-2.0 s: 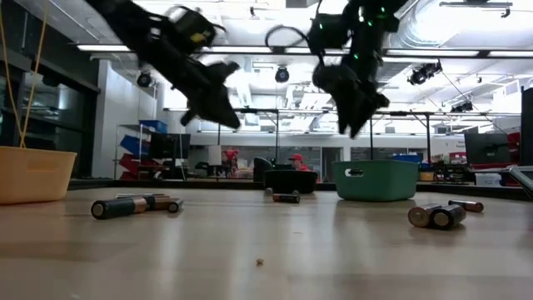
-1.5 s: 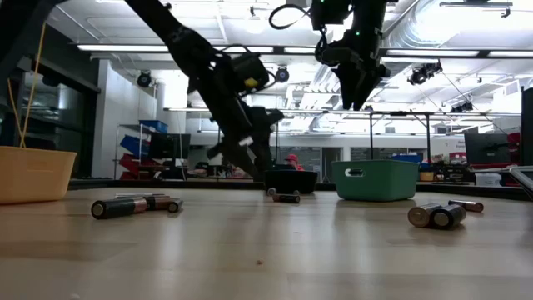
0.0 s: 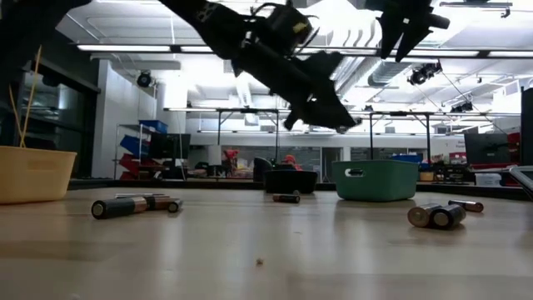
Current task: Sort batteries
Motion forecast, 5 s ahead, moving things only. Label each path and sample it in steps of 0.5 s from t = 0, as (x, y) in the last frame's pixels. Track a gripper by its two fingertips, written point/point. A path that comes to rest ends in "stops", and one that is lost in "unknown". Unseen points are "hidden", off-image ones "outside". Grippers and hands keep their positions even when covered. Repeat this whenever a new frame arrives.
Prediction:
dark battery with silver end: (295, 193) (295, 193) (295, 193) (295, 193) (292, 193) (321, 124) hidden hidden hidden hidden hidden
black and copper battery: (140, 199) (140, 199) (140, 199) (140, 199) (140, 199) (140, 199) (140, 199) (140, 199) (140, 199) (141, 199) (165, 171)
robot's left gripper: (347, 126)/(352, 123) (286, 167)/(303, 162) (275, 184)/(291, 182) (285, 191)/(303, 190) (291, 211)/(293, 211) (327, 124)/(328, 124) (348, 122)/(358, 115) (227, 143)/(232, 135) (149, 180)/(134, 177) (137, 208)/(125, 209) (139, 198)/(139, 198)

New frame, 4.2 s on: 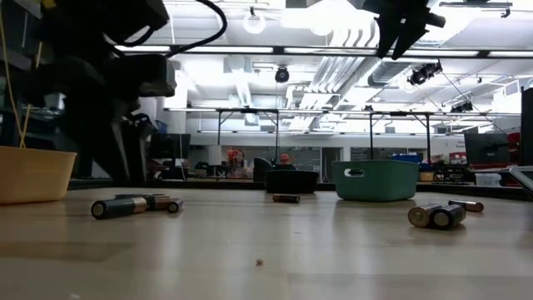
yellow plastic basket: (23, 175) (23, 175) (23, 175) (23, 175) (23, 175) (23, 175) (23, 175) (23, 175) (23, 175) (87, 176) (167, 178)
black and copper battery: (140, 199) (142, 199) (180, 152) (331, 123) hidden hidden hidden hidden hidden hidden hidden
slim black and copper battery: (466, 206) (466, 206) (466, 206) (466, 206) (466, 206) (466, 206) (466, 206) (450, 203) (354, 142) hidden hidden
black and copper battery: (156, 203) (156, 203) (145, 203) stops
robot's left gripper: (142, 185)/(126, 183) (137, 218)/(128, 222) (187, 152)/(188, 152) (338, 122)/(340, 120) (334, 133)/(345, 124) (237, 114)/(246, 99) (211, 105)/(216, 92) (179, 59)/(175, 36) (32, 140)/(38, 139) (114, 182)/(114, 182) (246, 158)/(246, 158)
robot's right gripper: (380, 59)/(393, 60) (381, 59)/(393, 60) (381, 59)/(393, 60) (376, 56)/(389, 58) (376, 57)/(388, 58) (402, 98)/(408, 113) (453, 167)/(476, 174) (453, 220)/(467, 220) (333, 134)/(334, 135) (349, 126)/(350, 126) (368, 91)/(369, 91)

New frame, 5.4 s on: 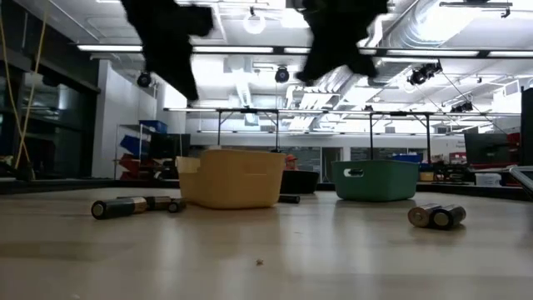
black and copper battery: (119, 208) (119, 208) (119, 208) (119, 208) (112, 206) (115, 157) (189, 86) (213, 105) hidden hidden hidden
black and copper battery: (145, 203) (145, 203) (145, 203) (145, 203) (148, 202) (162, 201) stops
robot's left gripper: (196, 101)/(196, 101) (150, 88)/(150, 88) (138, 136)/(138, 135) (150, 176)/(150, 168) (121, 222)/(126, 223) (139, 156)/(140, 156) (214, 81)/(215, 79) (233, 100)/(234, 98) (235, 91)/(241, 82) (196, 143)/(207, 142) (207, 167)/(215, 168)
robot's right gripper: (301, 83)/(302, 83) (235, 111)/(246, 123) (284, 83)/(297, 100) (327, 99)/(338, 107) (327, 100)/(337, 107) (325, 99)/(336, 106) (324, 98)/(336, 106) (323, 98)/(336, 106) (322, 98)/(336, 106) (318, 95)/(334, 105) (295, 79)/(314, 94)

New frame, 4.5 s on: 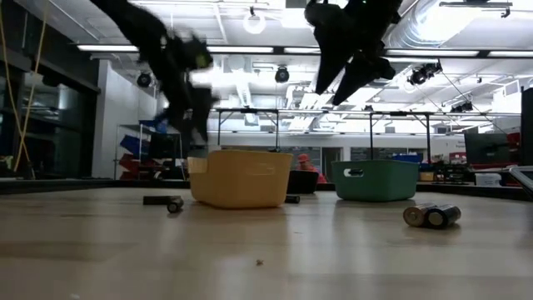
yellow plastic basket: (240, 179) (240, 179) (240, 179) (240, 179) (240, 179) (251, 179) (275, 180) (278, 180) (284, 180) (289, 180) (292, 180)
robot's left gripper: (196, 143)/(207, 142) (207, 167)/(215, 168) (206, 182)/(213, 183) (206, 176)/(212, 176) (220, 168)/(224, 167) (219, 191)/(221, 191) (239, 186)/(243, 185) (239, 195)/(243, 194) (243, 203)/(248, 201) (228, 202)/(231, 203) (241, 158)/(244, 157)
robot's right gripper: (318, 95)/(334, 105) (295, 79)/(314, 94) (295, 79)/(314, 94) (295, 80)/(314, 94) (295, 80)/(314, 94) (301, 85)/(320, 97) stops

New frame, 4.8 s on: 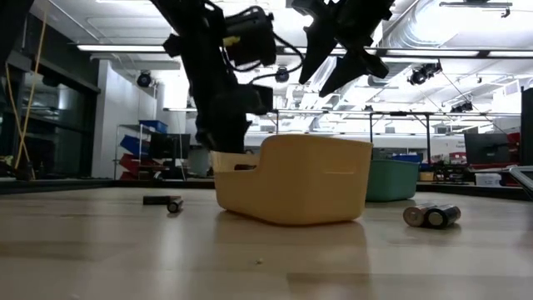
robot's left gripper: (236, 179)/(240, 179) (226, 134)/(228, 130) (188, 86)/(192, 77) (189, 85)/(192, 76) (190, 86)/(193, 78) (190, 87)/(193, 79) (166, 118)/(166, 106) (159, 190)/(156, 196) (172, 179)/(173, 179) (229, 67)/(229, 66) (252, 59)/(251, 42)
robot's right gripper: (301, 85)/(319, 97) (284, 129)/(304, 143) (272, 188)/(292, 193) (285, 203)/(295, 204) (282, 139)/(283, 139) (288, 115)/(292, 120) (288, 99)/(301, 118) (321, 106)/(332, 116) (331, 111)/(341, 120) (338, 110)/(347, 118) (339, 113)/(348, 120)

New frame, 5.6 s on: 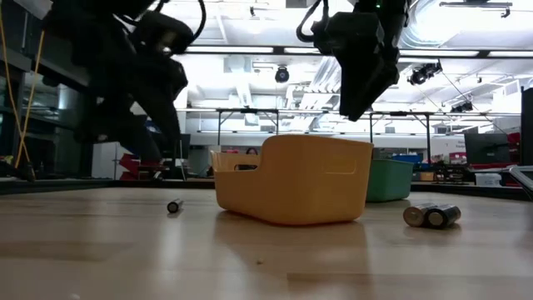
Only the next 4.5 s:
slim black and copper battery: (175, 206) (177, 206) (152, 205) (147, 152) hidden hidden hidden hidden hidden hidden
robot's left gripper: (159, 163)/(176, 145) (161, 210)/(180, 204) (146, 217)/(161, 216) (143, 174)/(144, 174) (240, 60)/(240, 60) (268, 49)/(268, 49) (264, 55)/(264, 55) (264, 63)/(264, 63) (264, 66)/(264, 66) (247, 48)/(247, 48)
robot's right gripper: (344, 117)/(352, 122) (340, 119)/(348, 122) (339, 119)/(347, 122) (339, 118)/(346, 121) (343, 83)/(351, 92) (372, 105)/(386, 106) (377, 154)/(386, 154) (394, 187)/(404, 186) (396, 202)/(404, 201) (397, 192)/(397, 192)

